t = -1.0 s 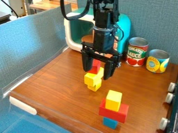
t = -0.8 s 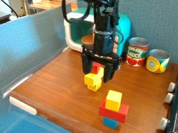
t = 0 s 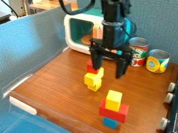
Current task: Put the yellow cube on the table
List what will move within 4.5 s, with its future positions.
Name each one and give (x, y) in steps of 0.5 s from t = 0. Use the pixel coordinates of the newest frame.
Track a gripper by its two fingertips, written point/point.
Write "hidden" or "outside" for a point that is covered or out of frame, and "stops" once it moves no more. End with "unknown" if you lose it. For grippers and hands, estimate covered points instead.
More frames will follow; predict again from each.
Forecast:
yellow cube: (113, 101) (113, 101) (113, 101) (113, 101) (112, 100) (113, 93) (117, 81) (121, 94) (124, 100) (125, 100)
robot gripper: (96, 69)/(119, 77) (101, 82)/(124, 93) (99, 90)/(123, 101) (102, 99)/(123, 106) (103, 101)/(120, 107) (105, 93)/(121, 100) (110, 81)/(124, 88) (114, 93)/(127, 100) (117, 97)/(132, 105) (115, 97)/(133, 107)

